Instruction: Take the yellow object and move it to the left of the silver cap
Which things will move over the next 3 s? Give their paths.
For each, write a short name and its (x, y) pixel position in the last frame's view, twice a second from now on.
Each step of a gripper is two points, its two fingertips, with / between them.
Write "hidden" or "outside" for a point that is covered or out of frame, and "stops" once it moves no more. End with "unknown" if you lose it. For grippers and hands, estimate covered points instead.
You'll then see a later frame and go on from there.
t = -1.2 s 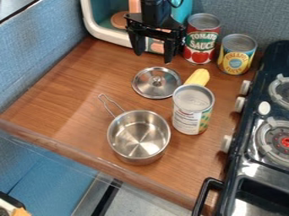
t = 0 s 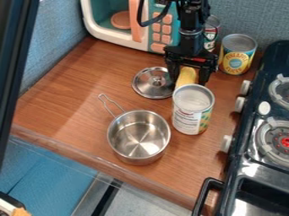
yellow toy corn cob: (186, 81) (190, 83) (177, 55) (134, 46) (96, 57) (90, 71) (92, 73)
black robot gripper: (174, 83)/(201, 87) (181, 84)/(204, 88) (169, 54)/(193, 60) (128, 43)/(151, 49) (91, 53)/(111, 60) (86, 67)/(104, 75) (87, 68)/(105, 77)

